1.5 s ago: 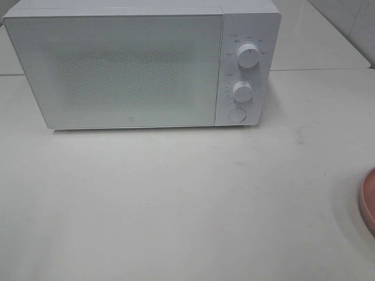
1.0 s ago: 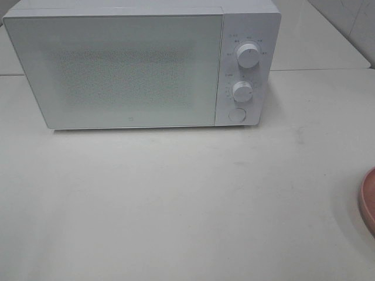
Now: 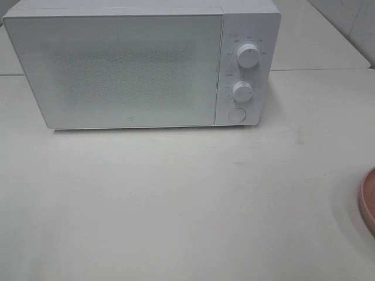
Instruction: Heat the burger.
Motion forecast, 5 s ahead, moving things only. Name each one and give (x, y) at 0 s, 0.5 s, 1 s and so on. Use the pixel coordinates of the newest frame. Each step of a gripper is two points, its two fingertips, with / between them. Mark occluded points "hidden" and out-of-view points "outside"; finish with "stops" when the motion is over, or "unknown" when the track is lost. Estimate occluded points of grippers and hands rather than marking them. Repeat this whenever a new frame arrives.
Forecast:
black robot gripper: outside outside outside (349, 79)/(357, 61) (328, 96)/(335, 83) (307, 106)/(311, 98) (282, 123)/(285, 118) (255, 130)/(259, 126) (253, 131)/(257, 128) (258, 136)/(261, 139) (259, 144)/(261, 149)

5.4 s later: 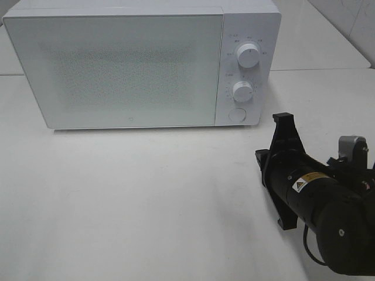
white microwave door: (122, 71) (122, 71) (122, 71) (122, 71) (122, 71) (122, 71) (120, 77) (107, 95) (78, 117) (70, 124) (69, 124)
black robot gripper: (258, 152)/(260, 156) (240, 134)/(241, 139) (239, 118)/(240, 122) (239, 114)/(239, 118) (238, 109)/(239, 114) (236, 111)/(237, 115) (234, 112)/(235, 116) (234, 112)/(234, 116) (234, 112)/(234, 116) (235, 110)/(236, 114) (236, 116)/(238, 120)

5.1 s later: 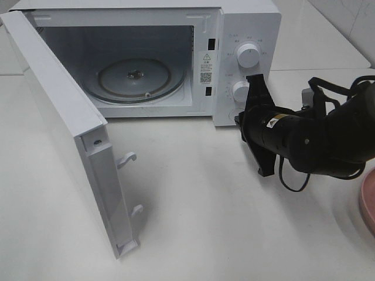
black robot gripper: (237, 117)/(238, 121) (231, 139)/(234, 142) (243, 184)/(248, 185) (285, 203)/(306, 201) (314, 210)/(341, 204) (333, 216)/(365, 207) (342, 223)/(374, 212) (347, 227)/(374, 216) (363, 226)/(371, 219) (368, 223)/(373, 216) (374, 208)/(374, 203)

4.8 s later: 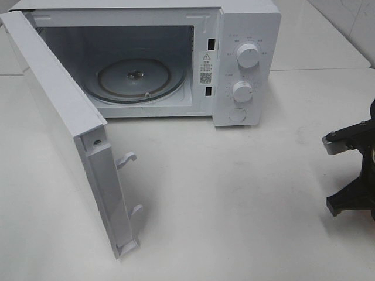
pink plate: hidden hidden hidden (361, 156) (336, 151) (305, 146) (281, 145) (254, 145) (225, 144) (212, 139) (199, 134)
burger: hidden hidden hidden hidden (342, 125) (301, 118) (273, 119) (240, 119) (208, 119) (196, 114) (185, 109)
black robot gripper: (374, 215)/(374, 210) (374, 197)/(374, 192) (365, 185)/(369, 180) (350, 176)/(356, 171) (337, 174)/(341, 167) (316, 171)/(319, 163) (300, 169)/(302, 161) (282, 166)/(284, 158) (263, 161)/(265, 153) (253, 154)/(255, 147) (244, 148)/(246, 140)

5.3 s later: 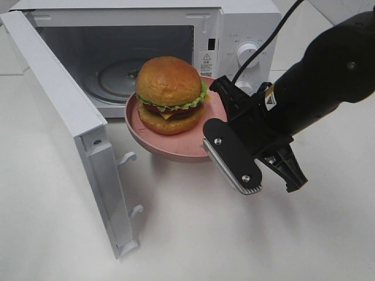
pink plate: (182, 118) (163, 107) (142, 97) (140, 90) (138, 83) (137, 77) (135, 74) stops
burger: (170, 95) (153, 86) (132, 77) (130, 70) (127, 62) (124, 57) stops
black robot gripper: (224, 130)/(226, 123) (201, 116)/(203, 109) (176, 104)/(178, 98) (171, 98)/(173, 91) (166, 91)/(167, 85) (162, 85)/(163, 79) (158, 83)/(159, 78) (159, 85)/(158, 71) (170, 99)/(168, 66) (183, 114)/(179, 63) (196, 130)/(191, 59)

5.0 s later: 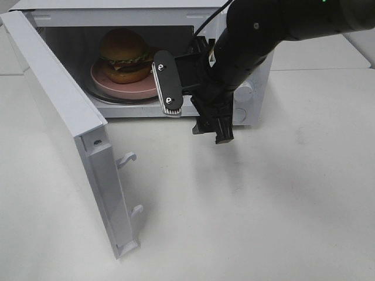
black robot gripper: (196, 130)/(191, 59) (230, 153)/(240, 84) (279, 172)/(304, 107) (313, 180)/(347, 112) outside outside outside outside outside outside outside

